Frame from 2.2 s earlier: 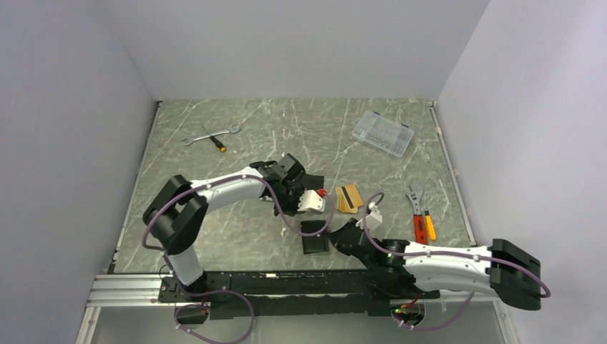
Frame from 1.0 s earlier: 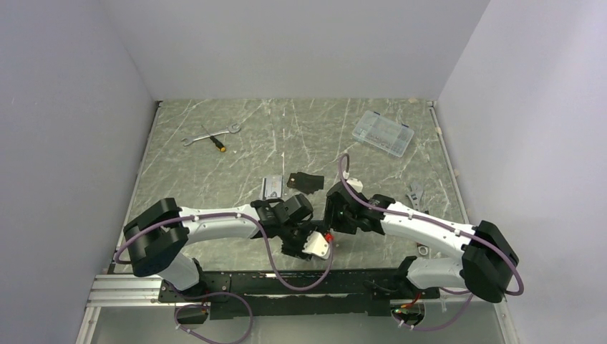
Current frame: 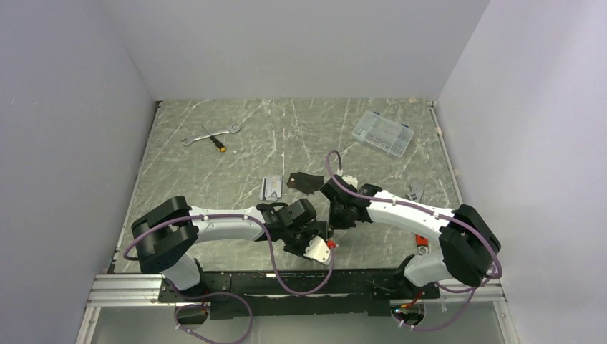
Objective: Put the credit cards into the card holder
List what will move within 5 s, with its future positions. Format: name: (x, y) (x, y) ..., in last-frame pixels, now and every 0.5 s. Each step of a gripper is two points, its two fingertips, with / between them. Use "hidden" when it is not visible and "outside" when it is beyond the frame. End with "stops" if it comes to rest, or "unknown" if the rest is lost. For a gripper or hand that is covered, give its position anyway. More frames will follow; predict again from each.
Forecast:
robot's right gripper: (333, 226)/(334, 226) (329, 225)/(330, 225) (321, 229)/(321, 229) stops

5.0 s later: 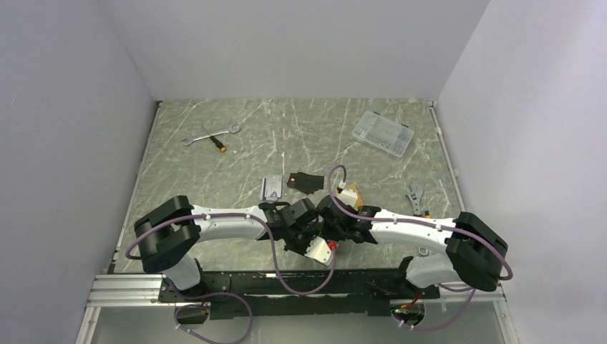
robot's right gripper: (320, 233)/(320, 233) (320, 233)/(320, 233) (322, 235)/(322, 235) (323, 237)/(323, 237) (324, 237)/(325, 237) (324, 236)/(325, 236) (324, 226)/(334, 230) (320, 232)/(331, 235) (323, 235)/(332, 236) (330, 230)/(337, 230) (335, 231)/(336, 231)

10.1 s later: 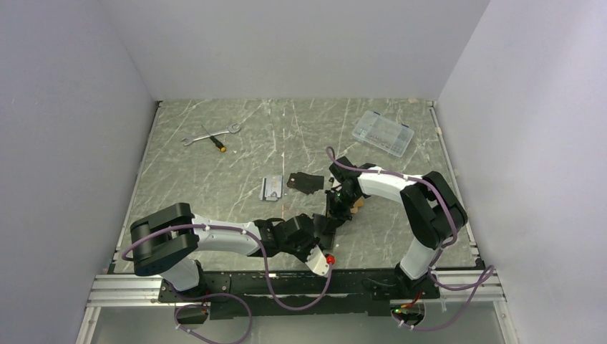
robot's right gripper: (324, 232)/(324, 232) (325, 232)/(326, 233) (326, 235)/(327, 235) (326, 237)/(326, 237) (324, 237)/(325, 237) (321, 223)/(328, 226) (329, 222)/(341, 224) (326, 221)/(338, 222) (330, 223)/(337, 223) (329, 227)/(336, 227) (330, 229)/(334, 229)

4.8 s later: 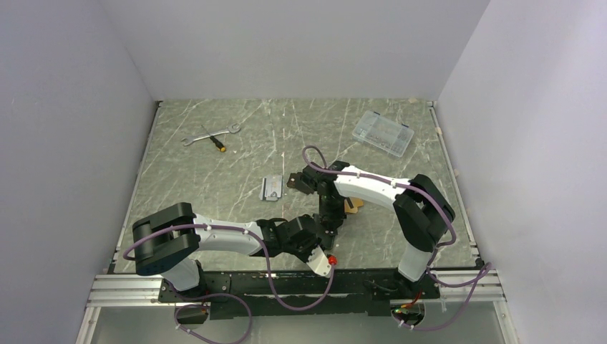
robot's right gripper: (329, 228)/(335, 228) (333, 231)/(334, 231) (330, 231)/(330, 231) (328, 231)/(329, 231) (326, 227)/(327, 227) (327, 230)/(327, 230) (327, 227)/(328, 227) (327, 227)/(327, 227) (327, 228)/(327, 228) (325, 224)/(325, 224) (321, 217)/(329, 219)

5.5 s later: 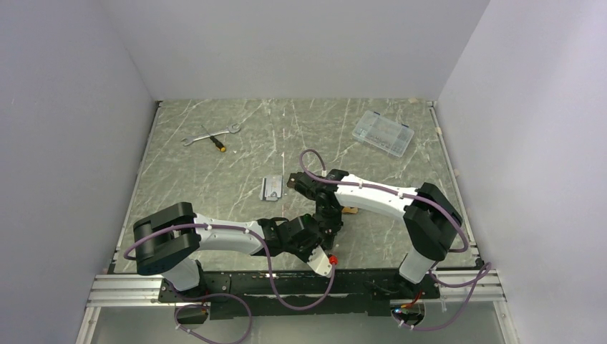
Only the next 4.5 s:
robot's left gripper: (313, 242)/(313, 243) (313, 242)/(313, 243) (313, 242)/(313, 243) (313, 242)/(313, 243) (313, 242)/(313, 243) (313, 242)/(313, 243) (313, 242)/(312, 244) (306, 239)/(305, 240) (259, 227)/(257, 232) (227, 213)/(227, 217)

